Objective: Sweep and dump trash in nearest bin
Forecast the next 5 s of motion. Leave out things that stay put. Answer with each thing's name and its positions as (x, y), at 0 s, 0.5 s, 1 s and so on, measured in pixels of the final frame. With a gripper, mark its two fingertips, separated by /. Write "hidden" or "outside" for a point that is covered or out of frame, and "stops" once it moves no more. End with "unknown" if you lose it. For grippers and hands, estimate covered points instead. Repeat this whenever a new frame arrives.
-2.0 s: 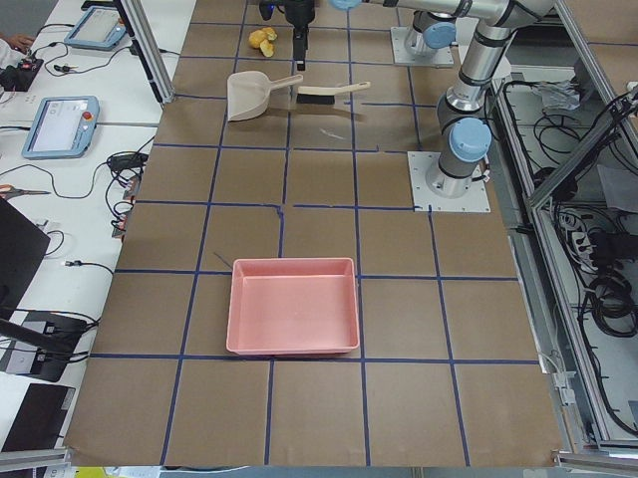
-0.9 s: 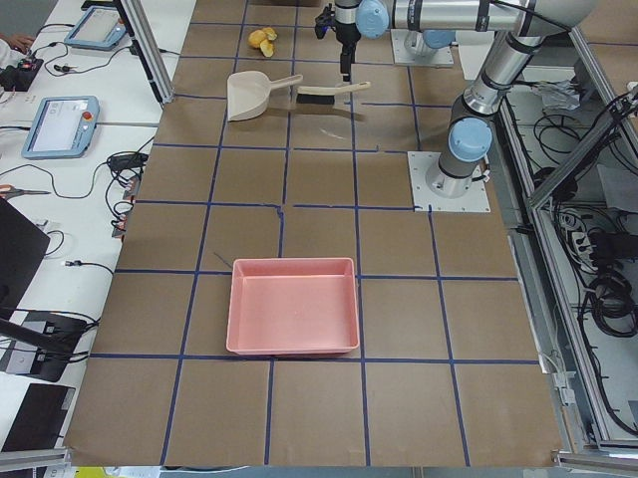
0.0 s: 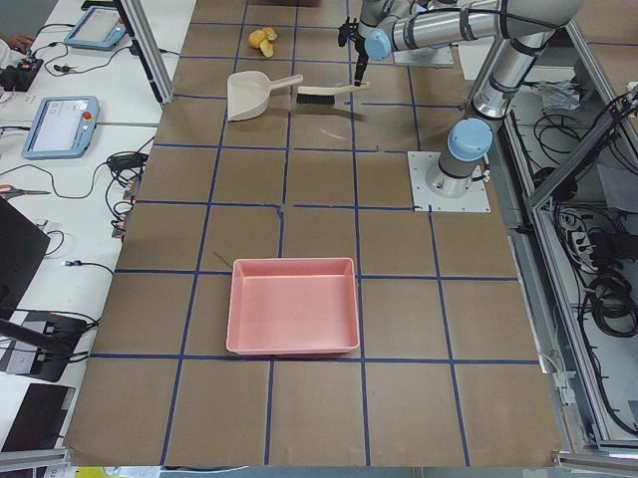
beige hand brush with black bristles: (324, 94) (324, 94) (324, 94) (324, 94) (324, 94) (324, 94) (326, 92) (328, 90) (326, 94) (322, 102) (318, 107)
robot's left gripper: (357, 87)/(361, 71) (358, 90)/(360, 75) (357, 92)/(359, 77) (358, 94)/(360, 81) (358, 96)/(360, 85) (357, 95)/(359, 88) (358, 93)/(358, 88) (361, 90)/(362, 86) (368, 95)/(369, 90) (364, 104)/(365, 99) (354, 109)/(355, 104)
robot's right gripper: outside outside outside outside outside outside outside outside (293, 16)/(294, 4) (294, 40)/(293, 28) (293, 72)/(290, 58)

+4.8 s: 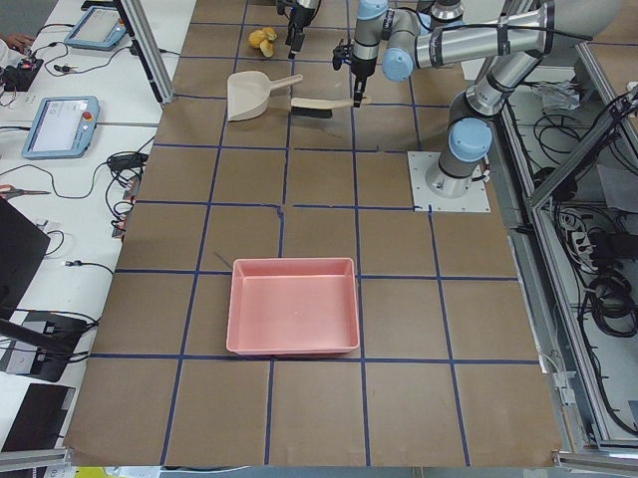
beige hand brush with black bristles: (319, 107) (316, 107) (313, 107) (311, 107) (306, 102) (292, 86) (278, 70) (265, 55) (256, 46) (259, 47) (262, 48)
beige dustpan: (252, 94) (252, 94) (252, 94) (250, 92) (247, 82) (252, 54) (256, 26) (259, 4) (258, 8) (265, 13) (265, 15)
robot's left gripper: (356, 108)/(357, 103) (351, 108)/(352, 103) (350, 109)/(351, 104) (349, 109)/(350, 104) (348, 108)/(349, 103) (340, 100)/(341, 94) (322, 82)/(323, 76) (301, 55)/(302, 49) (290, 46)/(291, 41) (292, 47)/(292, 42) (294, 50)/(294, 45)
robot's right gripper: (292, 61)/(289, 49) (293, 84)/(290, 70) (293, 89)/(289, 77) (293, 89)/(291, 84) (285, 66)/(283, 61) (286, 9)/(283, 4) outside outside outside outside outside

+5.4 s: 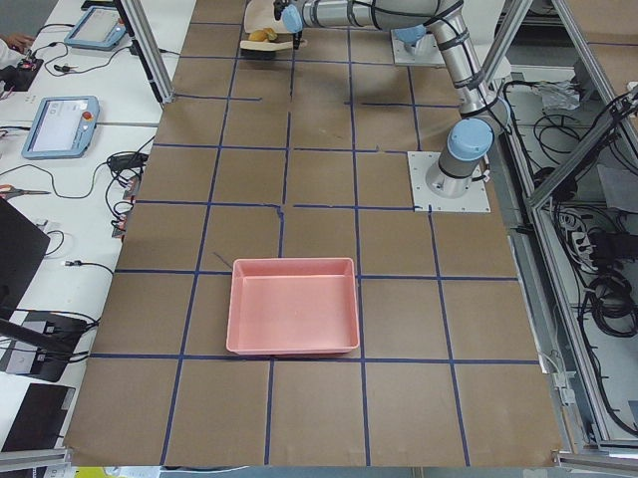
beige hand brush with black bristles: (264, 49) (266, 44) (267, 39) (269, 35) (271, 30) (274, 26) (275, 22) (273, 18) (271, 15) (263, 14) (261, 24)
golden bread piece: (269, 34) (272, 33) (274, 32) (277, 32) (280, 33) (284, 33) (286, 34) (284, 33) stops
robot's left gripper: (296, 50)/(297, 46) (298, 48)/(299, 43) (299, 43)/(299, 38) (302, 40)/(303, 35) (307, 37)/(308, 32) (308, 31)/(309, 26) (308, 28)/(309, 23) (307, 23)/(307, 18) (305, 21)/(306, 16) (300, 21)/(300, 16) (287, 22)/(288, 17)

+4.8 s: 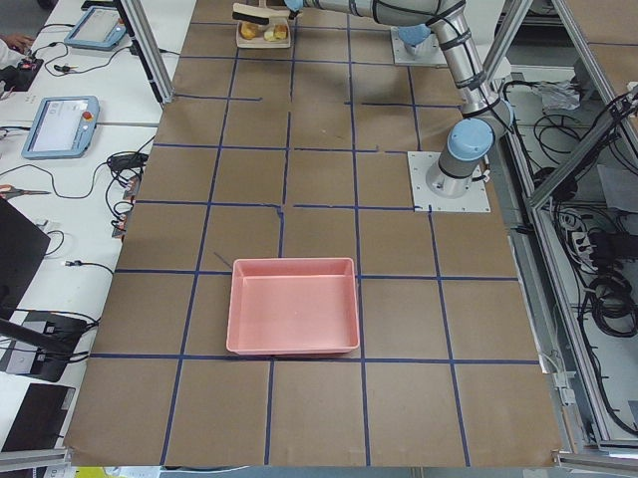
beige hand brush with black bristles: (257, 14) (270, 43) (283, 73) (303, 89) (315, 93) (318, 93) (320, 92) stops
beige dustpan: (263, 28) (264, 16) (265, 4) hidden hidden hidden hidden hidden hidden hidden hidden
small yellow scrap: (270, 35) (272, 20) (275, 5) hidden hidden hidden hidden hidden hidden hidden hidden
robot's left gripper: (291, 21)/(292, 16) (286, 38)/(286, 32) (312, 71)/(312, 66) (343, 90)/(343, 85) (352, 91)/(352, 86) (354, 90)/(355, 85) (354, 91)/(354, 86) (354, 93)/(354, 83) (352, 93)/(353, 81) (348, 90)/(349, 76) (333, 85)/(333, 69)

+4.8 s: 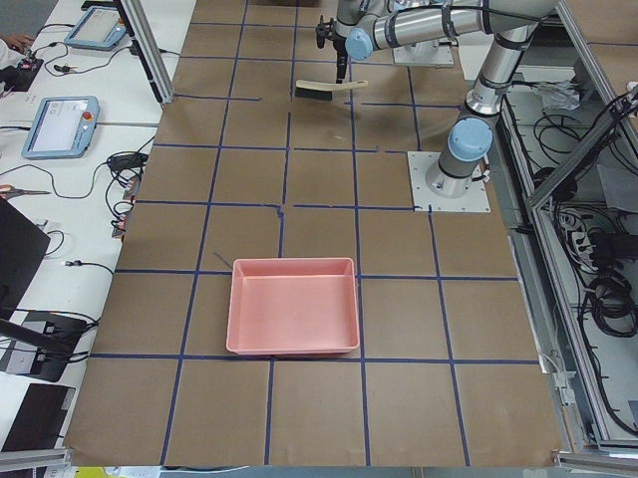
beige dustpan: hidden hidden hidden (256, 27) (252, 44) (245, 67) (241, 82) (239, 90) (241, 91) stops
robot's left gripper: (339, 84)/(339, 69) (326, 87)/(326, 71) (316, 79)/(317, 61) (313, 72)/(313, 53) (309, 76)/(309, 56) (306, 82)/(307, 63) (300, 80)/(302, 60) (302, 76)/(304, 56) stops
robot's right gripper: outside outside outside outside (284, 18)/(282, 13) (277, 47)/(277, 43) (274, 70)/(274, 64) (275, 79)/(275, 74) (279, 83)/(279, 77) (282, 80)/(282, 65) (282, 41)/(284, 25)

